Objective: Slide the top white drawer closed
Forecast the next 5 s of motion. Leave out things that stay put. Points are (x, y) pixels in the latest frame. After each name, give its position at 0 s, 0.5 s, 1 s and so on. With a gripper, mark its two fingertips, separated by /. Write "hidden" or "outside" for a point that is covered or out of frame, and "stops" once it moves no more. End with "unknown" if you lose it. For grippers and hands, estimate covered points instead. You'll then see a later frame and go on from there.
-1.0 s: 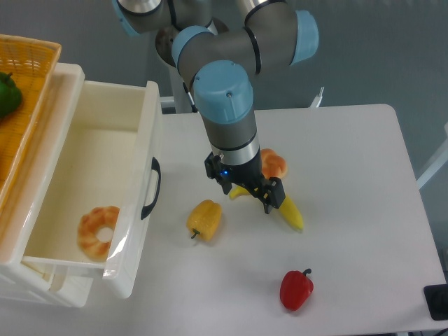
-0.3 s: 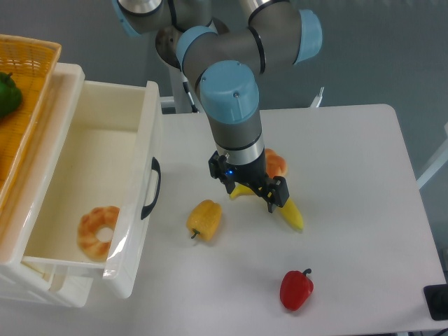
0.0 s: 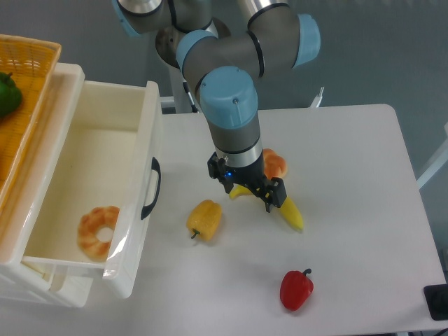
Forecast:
top white drawer with black handle: (100, 186) (100, 186) (100, 186) (100, 186) (100, 186) (100, 186) (100, 186) (94, 185) (86, 184) (76, 182) (60, 181)
ring-shaped donut: (99, 232) (99, 232) (99, 232) (99, 232) (99, 232) (99, 232) (99, 232) (93, 232) (84, 231) (73, 230) (55, 228)
gripper: (269, 208)/(231, 191) (262, 205)/(226, 188) (260, 206)/(222, 192) (245, 213)/(205, 205) (232, 217)/(192, 211) (221, 218)/(181, 211) (213, 218)/(173, 211) (207, 219)/(167, 210) (198, 218)/(157, 209) (187, 218)/(147, 207) (169, 220)/(129, 207)

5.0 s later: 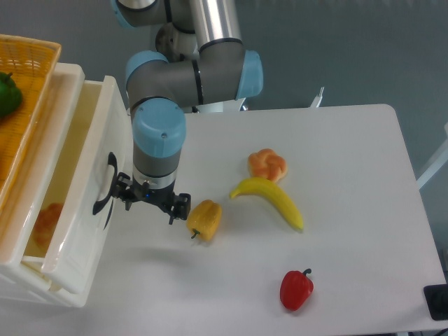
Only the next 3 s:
top white drawer with black handle: (60, 181) (49, 180) (45, 179) stops
ring-shaped donut: (55, 228) (43, 227) hidden hidden hidden hidden hidden
gripper: (169, 220)/(129, 207) (157, 223)/(117, 208) (153, 223)/(114, 208) (151, 223)/(112, 207) (149, 222)/(110, 207) (172, 229)/(132, 214) (222, 231)/(184, 211)

